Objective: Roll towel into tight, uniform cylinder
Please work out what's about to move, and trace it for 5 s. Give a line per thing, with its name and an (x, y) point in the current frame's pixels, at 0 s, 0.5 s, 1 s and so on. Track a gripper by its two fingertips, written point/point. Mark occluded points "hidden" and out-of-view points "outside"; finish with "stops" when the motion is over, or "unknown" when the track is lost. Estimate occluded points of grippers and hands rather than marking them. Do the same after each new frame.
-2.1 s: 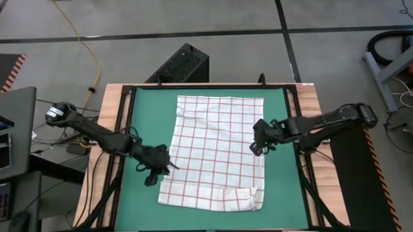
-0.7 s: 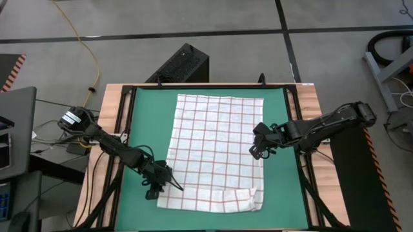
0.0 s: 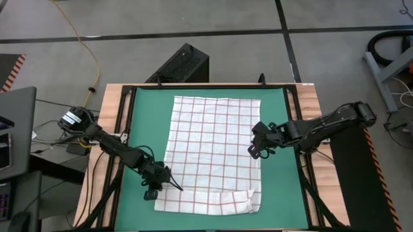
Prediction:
white towel with red checks: (211, 156) (211, 156) (213, 153) (214, 151) stops
robot's left gripper: (162, 191)/(162, 191) (163, 191)/(163, 191) (170, 194)/(170, 194) (162, 207)/(162, 207) (158, 206)/(158, 206) (160, 201)/(160, 201) (161, 195)/(161, 195) (159, 196)/(159, 196) (157, 197)/(157, 197) (160, 193)/(160, 193) (163, 193)/(163, 193)
robot's right gripper: (250, 142)/(252, 139) (235, 135)/(237, 132) (222, 118)/(225, 116) (225, 117)/(227, 115) (229, 107)/(232, 107) (238, 122)/(240, 120) (262, 165)/(265, 163) (253, 183)/(257, 182) (250, 186)/(253, 185) (251, 185)/(254, 183) (252, 184)/(261, 180)

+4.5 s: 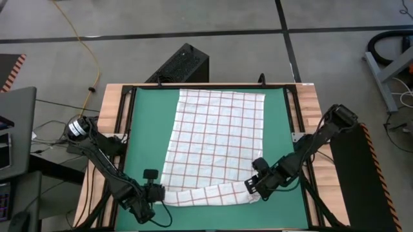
robot's left gripper: (160, 193)/(160, 193) (163, 193)/(163, 193) (162, 193)/(162, 193) (159, 195)/(159, 195) (158, 197)/(158, 197) (163, 191)/(163, 191) (172, 192)/(172, 192) (171, 193)/(171, 193) (171, 193)/(171, 193) (171, 193)/(171, 193) (176, 193)/(176, 193)
robot's right gripper: (252, 184)/(255, 182) (252, 184)/(261, 180) (248, 184)/(257, 181) (250, 184)/(256, 182) (250, 181)/(250, 181) (246, 186)/(247, 185) (249, 183)/(258, 180) (244, 186)/(251, 184) (247, 185)/(254, 184) (250, 185)/(250, 185) (242, 200)/(242, 199)

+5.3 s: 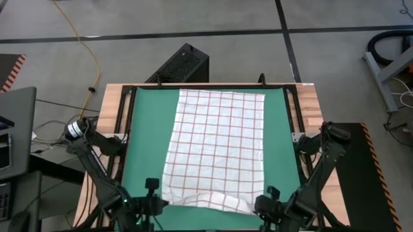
robot's left gripper: (169, 204)/(169, 204) (168, 207)/(168, 207) (167, 223)/(167, 223) (160, 221)/(160, 222) (163, 218)/(160, 224) (182, 195)/(182, 201) (195, 184)/(195, 184) (192, 173)/(192, 173) (192, 160)/(192, 160) (192, 145)/(192, 145) (190, 148)/(190, 148)
robot's right gripper: (253, 213)/(253, 212) (253, 212)/(253, 212) (255, 217)/(255, 217) (257, 222)/(257, 221) (258, 226)/(257, 221) outside/(262, 225) outside/(263, 231) outside/(256, 229) outside/(255, 228) (243, 186)/(245, 180) (220, 159)/(222, 155)

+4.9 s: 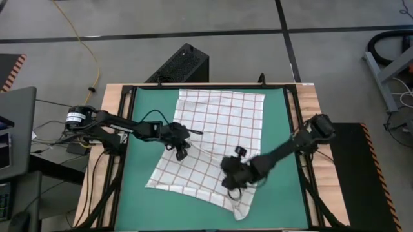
white towel with red checks: (213, 150) (213, 149) (213, 149) (213, 149) (217, 150) (218, 157) (212, 156) (212, 156) (213, 156) (213, 155) (212, 149)
robot's left gripper: (191, 146)/(191, 146) (192, 161)/(192, 161) (187, 171)/(187, 171) (185, 180)/(185, 180) (176, 182)/(176, 182) (173, 174)/(173, 174) (160, 160)/(160, 160) (176, 154)/(176, 154) (175, 167)/(175, 167) (166, 165)/(166, 165) (161, 151)/(161, 151)
robot's right gripper: (222, 164)/(223, 160) (214, 132)/(216, 128) (221, 104)/(222, 102) (234, 104)/(236, 102) (255, 111)/(258, 109) (262, 131)/(264, 128) (246, 140)/(248, 138) (240, 104)/(243, 102) (236, 102)/(239, 101) (262, 106)/(264, 105) (255, 107)/(257, 106)

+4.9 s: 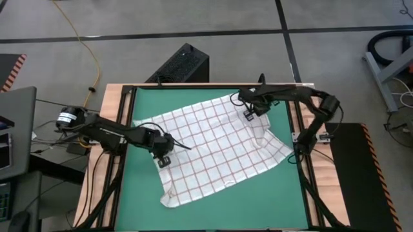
robot's left gripper: (164, 152)/(164, 152) (172, 150)/(172, 150) (163, 164)/(163, 164) (157, 161)/(157, 161) (162, 157)/(162, 157) (166, 171)/(166, 171) (152, 176)/(152, 176) (161, 183)/(161, 183) (163, 193)/(162, 201) (156, 197)/(154, 205) (151, 197)/(150, 205)
robot's right gripper: (261, 111)/(263, 110) (250, 97)/(251, 96) (264, 104)/(264, 104) (263, 112)/(264, 112) (255, 121)/(256, 121) (259, 128)/(260, 127) (263, 131)/(264, 131) (261, 146)/(261, 145) (282, 187)/(282, 176) (283, 202)/(284, 190) (285, 197)/(286, 185)

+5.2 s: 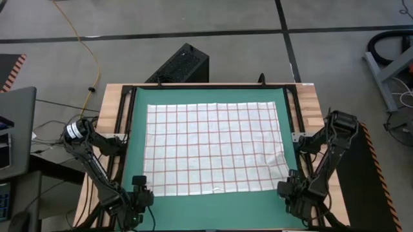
white towel with red checks: (215, 149) (215, 149) (215, 149) (215, 150) (214, 152) (214, 156) (213, 157) (211, 153) (211, 143) (211, 136) (211, 134)
robot's left gripper: (150, 195)/(149, 203) (152, 192)/(151, 201) (149, 192)/(148, 201) (146, 193)/(146, 198) (145, 195)/(145, 195) (145, 201)/(145, 201) (147, 195)/(147, 195) (148, 177)/(148, 177) (154, 146)/(154, 146) (150, 125)/(150, 125) (154, 117)/(154, 117)
robot's right gripper: (286, 198)/(287, 187) (287, 191)/(288, 180) (287, 194)/(287, 183) (288, 192)/(289, 184) (287, 191)/(287, 191) (285, 196)/(285, 196) (288, 195)/(288, 195) (282, 173)/(282, 173) (266, 137)/(266, 137) (272, 121)/(272, 121) (275, 113)/(275, 113)

